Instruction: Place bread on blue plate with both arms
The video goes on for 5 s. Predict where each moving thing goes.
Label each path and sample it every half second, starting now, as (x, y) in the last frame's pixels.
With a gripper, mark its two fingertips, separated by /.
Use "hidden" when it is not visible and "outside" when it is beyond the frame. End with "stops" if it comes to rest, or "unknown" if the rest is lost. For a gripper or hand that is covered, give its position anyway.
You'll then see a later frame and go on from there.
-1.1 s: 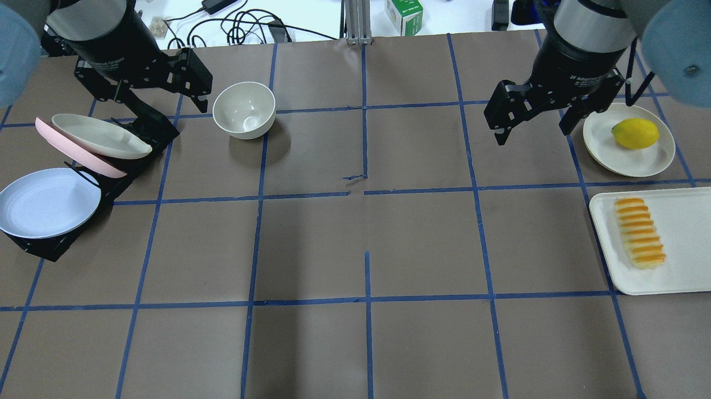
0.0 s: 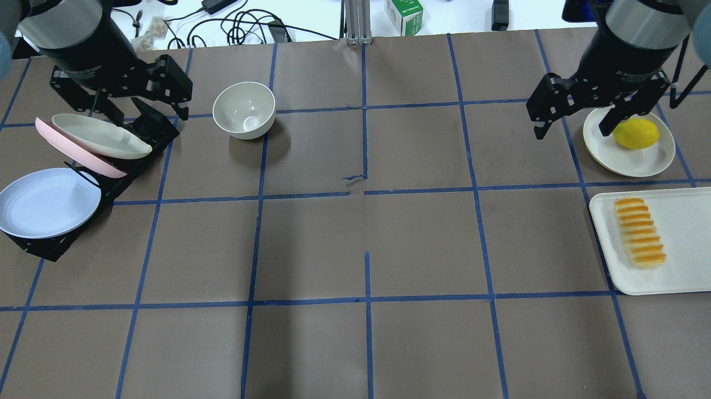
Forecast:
blue plate: (49, 203) (49, 203) (49, 203) (49, 203) (49, 203) (49, 203) (48, 202) (42, 199) (22, 198) (42, 214) (162, 185)
striped bread roll: (640, 232) (640, 232) (640, 232) (640, 232) (640, 232) (640, 232) (640, 232) (640, 231) (645, 225) (640, 213) (614, 191)
robot's left gripper: (125, 121)/(183, 115) (13, 169)/(68, 142) outside outside/(6, 209) outside/(14, 212) outside/(8, 220) (1, 223)/(1, 223) outside outside outside (155, 194)/(155, 194)
robot's right gripper: (537, 135)/(597, 133) (592, 146)/(655, 147) (634, 183)/(691, 183) (643, 196)/(694, 196) (640, 202)/(688, 204) (629, 210)/(673, 213) (619, 220)/(662, 223) (624, 223)/(652, 225) (641, 217)/(649, 217) (636, 201)/(641, 202) (610, 172)/(616, 172)

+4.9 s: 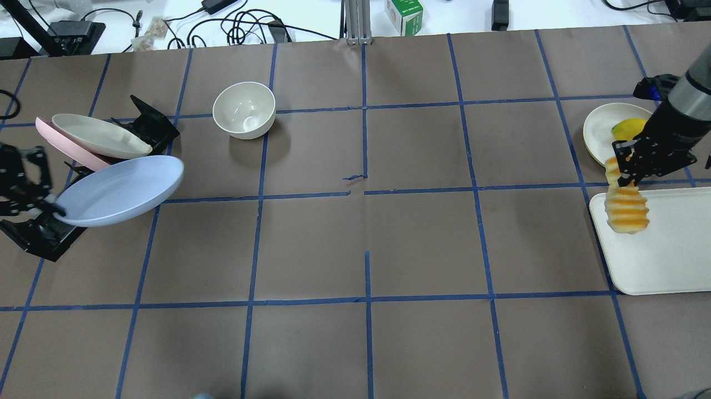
blue plate: (118, 191) (293, 169) (346, 190) (363, 209) stops
striped bread roll: (625, 197) (579, 174) (529, 173) (478, 175) (426, 185) (377, 207) (363, 210) (370, 213) stops
robot's left gripper: (109, 204)/(109, 204) (256, 184)/(256, 184) (310, 207)/(310, 207) (317, 221)/(319, 221) (255, 181)/(291, 167) (165, 150)/(216, 143) (152, 143)/(208, 138) (155, 128)/(212, 127) stops
robot's right gripper: (616, 178)/(622, 179) (574, 159)/(580, 160) (522, 159)/(528, 159) (475, 157)/(480, 157) (424, 165)/(429, 165) (378, 189)/(382, 190) (360, 193)/(364, 194) (346, 196)/(374, 200) (345, 182)/(387, 188) (414, 147)/(463, 158) (488, 145)/(547, 154)

